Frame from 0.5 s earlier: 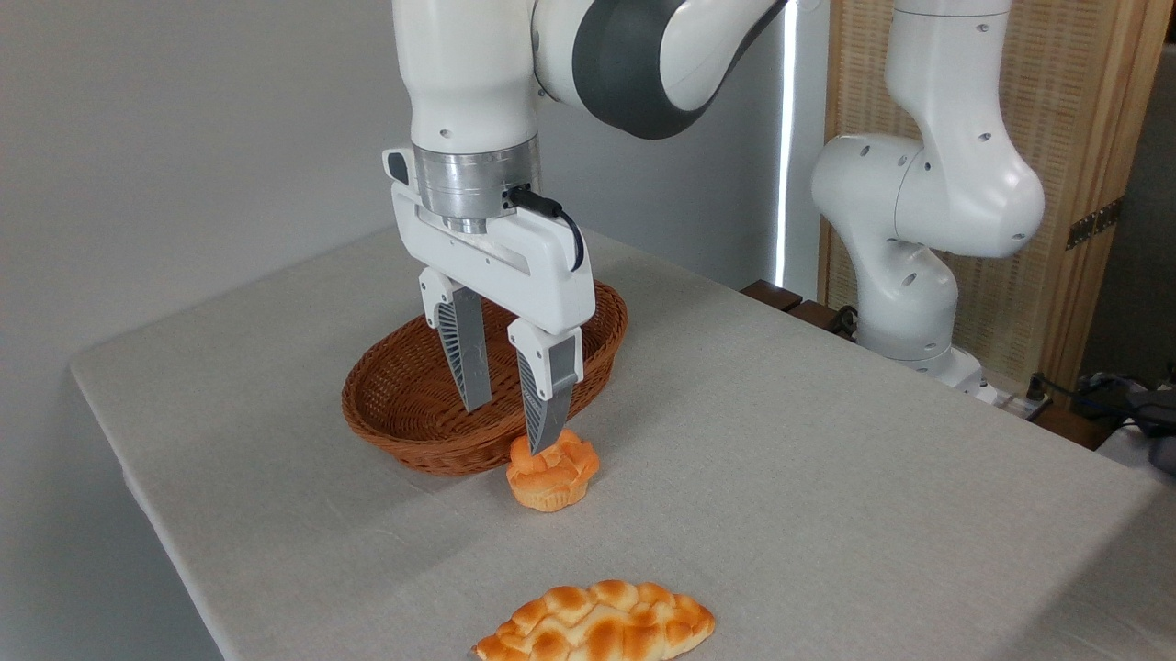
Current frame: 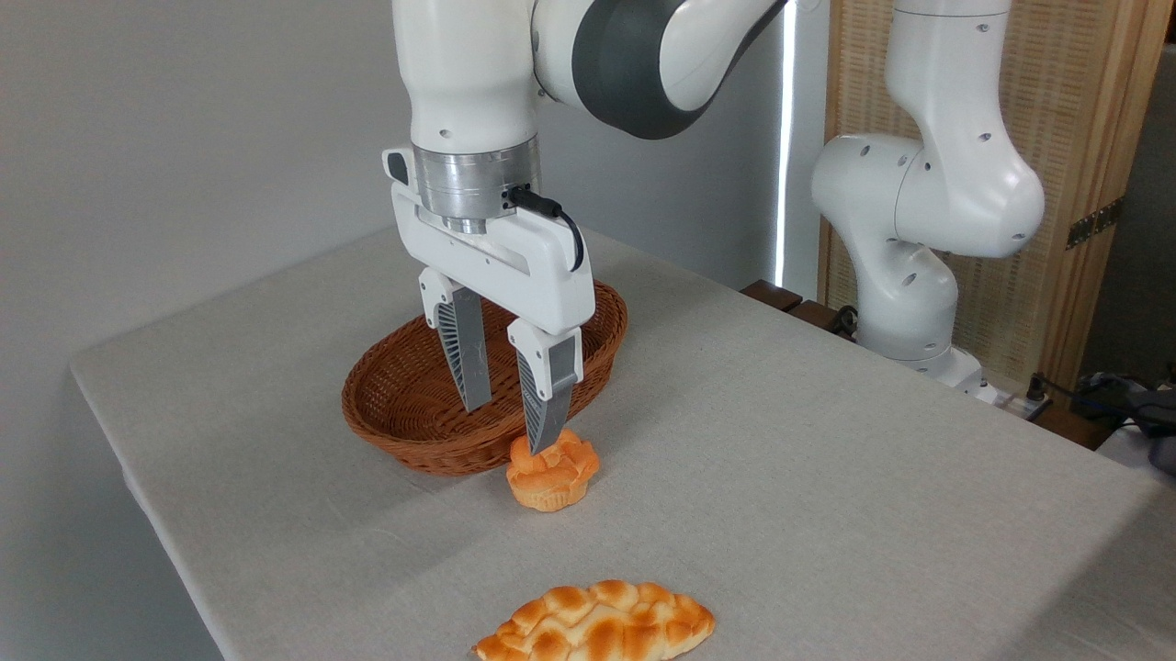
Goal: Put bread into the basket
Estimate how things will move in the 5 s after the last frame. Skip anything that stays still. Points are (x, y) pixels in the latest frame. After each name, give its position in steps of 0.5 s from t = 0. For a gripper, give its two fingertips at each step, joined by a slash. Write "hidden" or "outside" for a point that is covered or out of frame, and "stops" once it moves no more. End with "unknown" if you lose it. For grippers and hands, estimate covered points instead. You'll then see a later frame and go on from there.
round orange bread bun: (553, 470) (553, 470) (553, 470) (553, 470) (553, 470) (553, 470) (552, 469) (551, 468) (553, 465) (562, 456) (552, 436)
robot gripper: (535, 454)/(470, 409) (541, 453)/(501, 406) (546, 452)/(532, 403) (550, 469)/(558, 418) (554, 490)/(582, 437) (558, 512)/(607, 457) (560, 511)/(607, 461) (563, 503)/(600, 464) (573, 497)/(600, 461) (586, 485)/(610, 451) (575, 463)/(600, 430)

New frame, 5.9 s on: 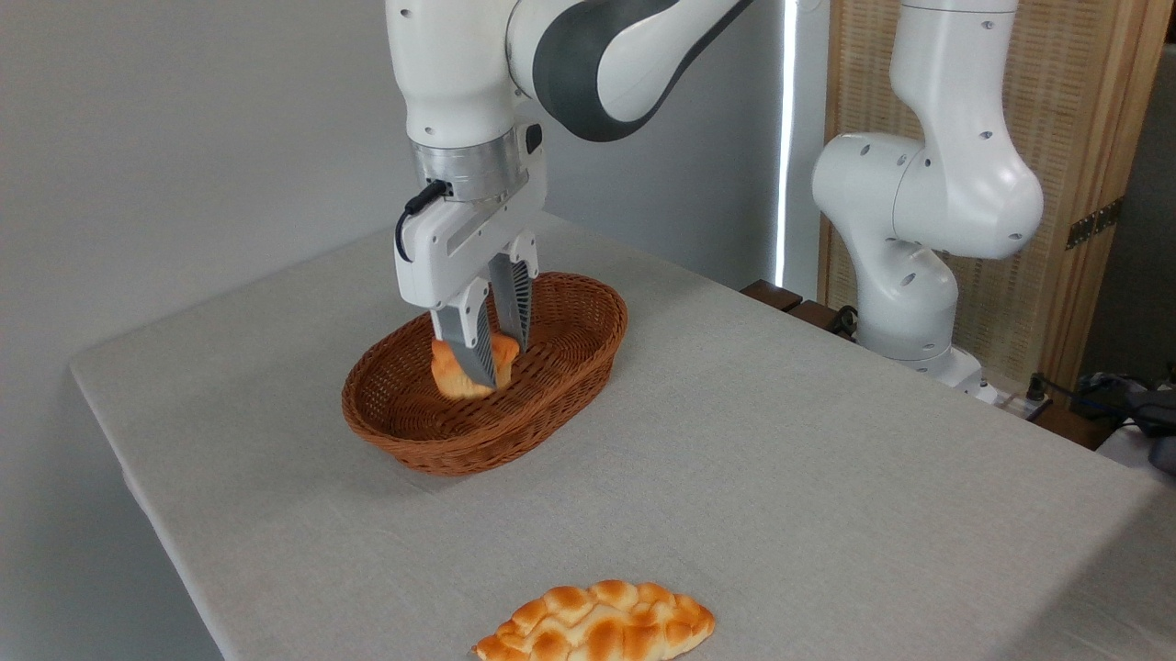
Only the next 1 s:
round orange bread bun: (474, 362) (498, 397) (498, 397)
robot gripper: (491, 387)/(522, 353) (487, 404)/(527, 351) (520, 413)/(514, 360)

